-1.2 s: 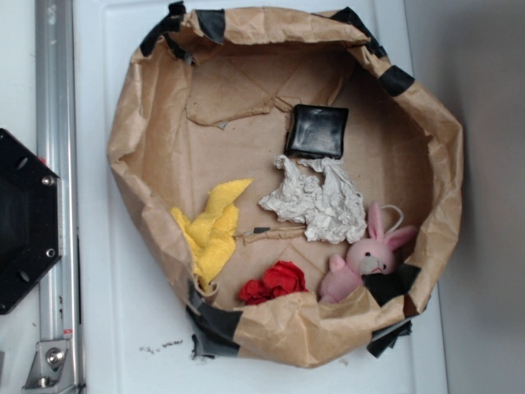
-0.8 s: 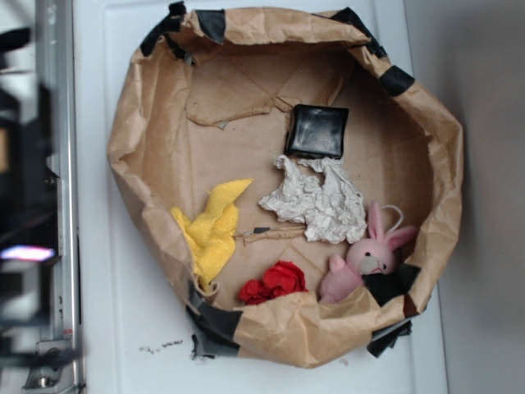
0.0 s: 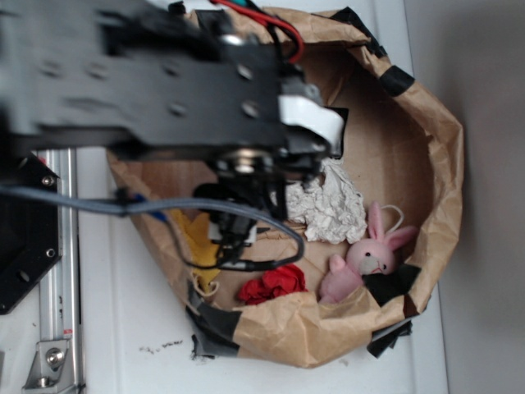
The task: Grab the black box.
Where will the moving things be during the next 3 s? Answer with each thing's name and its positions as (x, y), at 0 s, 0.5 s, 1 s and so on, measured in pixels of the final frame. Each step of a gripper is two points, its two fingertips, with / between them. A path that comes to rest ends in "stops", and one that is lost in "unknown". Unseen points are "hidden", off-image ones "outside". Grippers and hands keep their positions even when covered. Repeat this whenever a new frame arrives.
black box: (317, 132) (317, 133) (318, 134) (318, 135) (310, 133) (300, 130) (294, 128)
crumpled white paper: (318, 199) (322, 199) (325, 199) (329, 199) (336, 204) (343, 209) (348, 212)
robot gripper: (228, 146)/(310, 153) (247, 141)/(323, 149) (265, 137)/(336, 144) (283, 132)/(349, 140) (276, 132)/(343, 135) (263, 134)/(334, 128) (254, 135)/(328, 125)

